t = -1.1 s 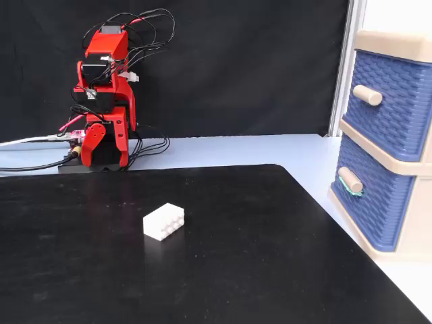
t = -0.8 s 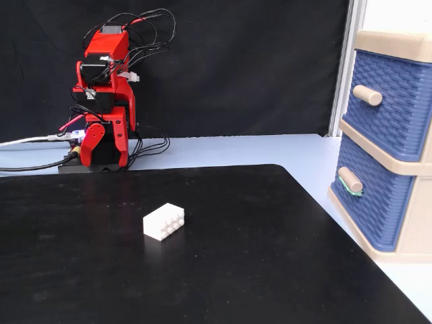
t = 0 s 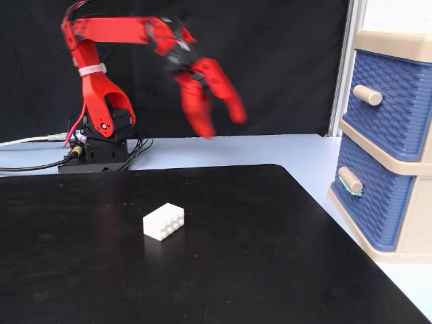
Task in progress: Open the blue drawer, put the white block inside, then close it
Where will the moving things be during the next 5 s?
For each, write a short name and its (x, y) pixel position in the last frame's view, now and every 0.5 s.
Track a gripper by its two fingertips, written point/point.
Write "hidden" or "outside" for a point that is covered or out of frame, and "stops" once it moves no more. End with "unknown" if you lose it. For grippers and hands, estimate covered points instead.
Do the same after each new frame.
white block: (163, 221) (163, 221) (163, 221) (163, 221) (163, 221) (163, 221) (163, 221) (163, 221) (215, 152) (267, 83) hidden
blue drawer with green-banded handle: (401, 189) (401, 189) (401, 189) (355, 186) (341, 185) stops
red gripper: (240, 121)/(209, 136) (320, 162)/(308, 196) (356, 169)/(348, 204) (300, 170)/(291, 194) (272, 161)/(266, 186) (165, 170)/(128, 173) (169, 194)/(132, 193) (182, 224)/(145, 213) (238, 152)/(199, 156) (290, 83)/(249, 102) (284, 122)/(240, 135)

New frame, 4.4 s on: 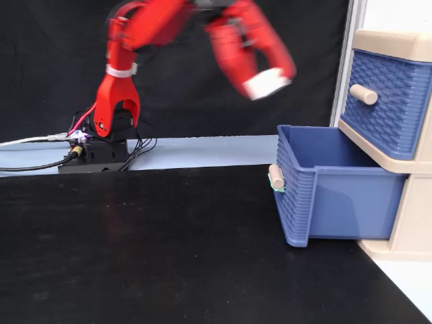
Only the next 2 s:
blue drawer with green-banded handle: (341, 185) (341, 185) (341, 185) (362, 186) (388, 187)
red gripper: (292, 75)/(250, 95) (285, 114)/(242, 128) (279, 153)/(234, 161) (294, 168)/(249, 175) (262, 135)/(212, 145)

